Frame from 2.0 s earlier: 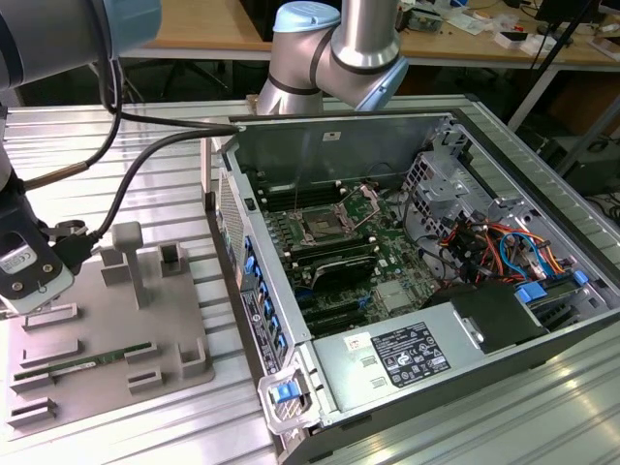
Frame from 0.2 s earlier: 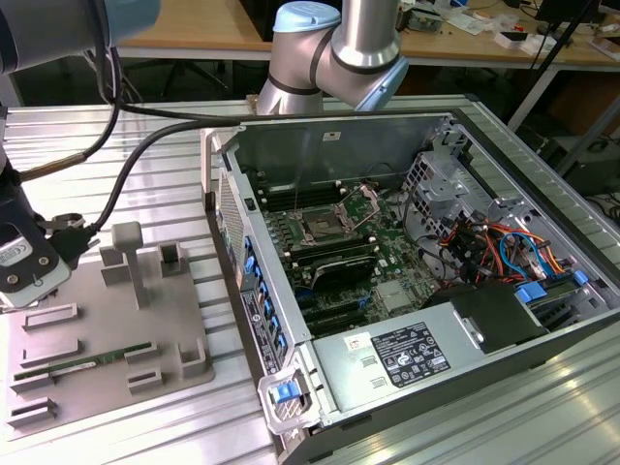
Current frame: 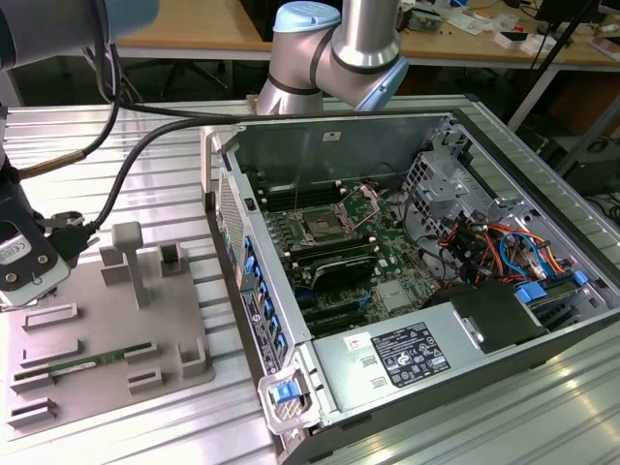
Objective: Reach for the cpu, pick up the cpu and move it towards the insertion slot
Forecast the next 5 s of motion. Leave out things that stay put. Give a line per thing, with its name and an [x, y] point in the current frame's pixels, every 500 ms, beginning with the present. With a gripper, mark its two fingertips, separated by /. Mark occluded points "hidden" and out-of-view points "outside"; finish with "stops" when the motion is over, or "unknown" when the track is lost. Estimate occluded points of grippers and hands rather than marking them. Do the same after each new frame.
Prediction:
silver square CPU: [21, 291] [19, 288] [18, 286] [17, 285] [17, 283] [16, 282] [15, 280] [14, 278] [12, 276] [10, 272] [7, 265]
gripper: [50, 285]/outside [49, 282]/outside [48, 280]/outside [47, 279]/outside [47, 279]/outside [46, 277]/outside [45, 276]/outside [45, 274]/outside [43, 272]/outside [40, 267]/outside [37, 262]/outside

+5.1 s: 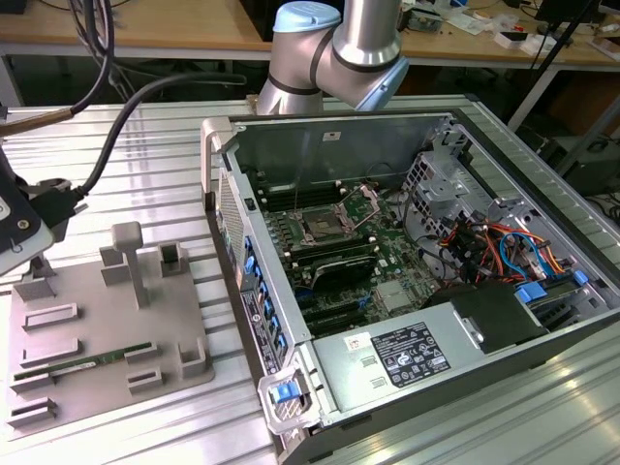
gripper: [36, 261]/outside [36, 260]/outside [35, 259]/outside [34, 258]/outside [33, 258]/outside [32, 257]/outside [31, 257]/outside [30, 256]/outside [29, 256]/outside [27, 254]/outside [25, 253]/outside

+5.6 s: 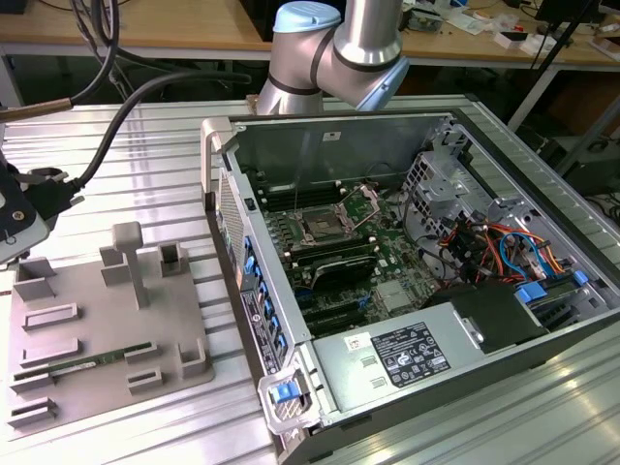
gripper: [22, 250]/outside [20, 248]/outside [20, 248]/outside [20, 247]/outside [18, 245]/outside [17, 244]/outside [16, 242]/outside [14, 240]/outside [12, 237]/outside [9, 234]/outside [6, 230]/outside

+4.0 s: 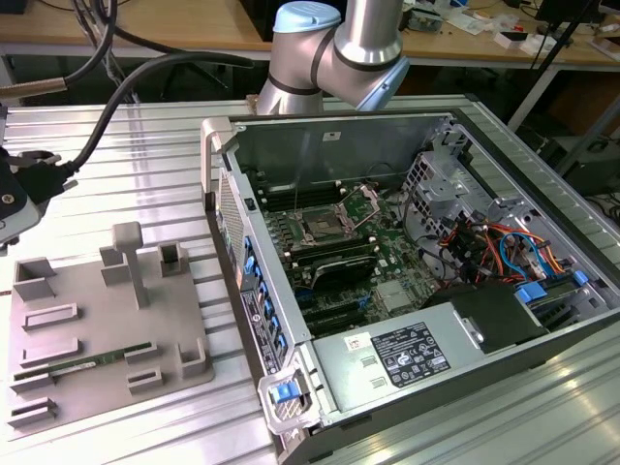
gripper: [12, 237]/outside [9, 234]/outside [6, 230]/outside [3, 226]/outside [0, 223]/outside outside outside outside outside outside outside

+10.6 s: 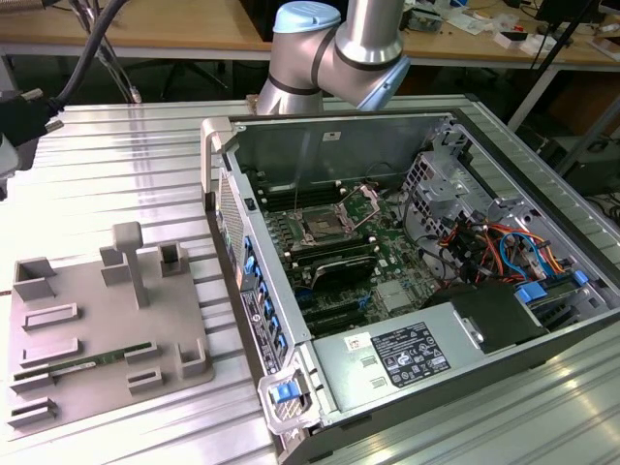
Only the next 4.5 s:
silver square CPU: hidden hidden hidden [0, 205] [12, 202] [24, 198] [42, 194] [55, 192] [65, 191] [71, 191]
gripper: outside [6, 200]/outside [16, 208]/outside [26, 207]/outside [30, 207]/outside [57, 201]/outside [74, 196]/[13, 202] [87, 194]/[29, 200] [97, 193]/[39, 199] [105, 193]/[49, 199]

